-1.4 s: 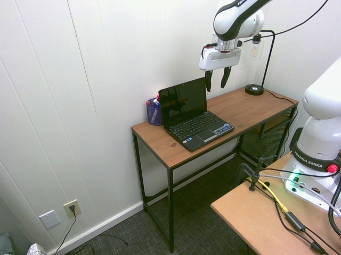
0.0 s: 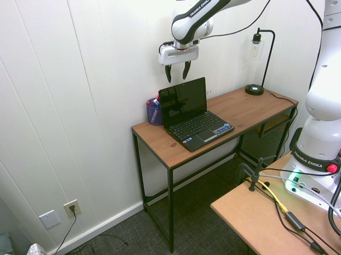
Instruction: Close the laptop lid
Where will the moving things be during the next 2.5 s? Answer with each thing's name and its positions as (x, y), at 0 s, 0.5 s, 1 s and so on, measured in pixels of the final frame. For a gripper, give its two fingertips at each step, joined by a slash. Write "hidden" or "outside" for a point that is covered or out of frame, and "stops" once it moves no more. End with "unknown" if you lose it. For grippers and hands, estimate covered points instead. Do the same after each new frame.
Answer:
gripper: (183, 78)/(170, 81) (183, 81)/(170, 84) (182, 84)/(173, 85) (180, 87)/(178, 88) (183, 91)/(183, 91) (194, 103)/(194, 103)

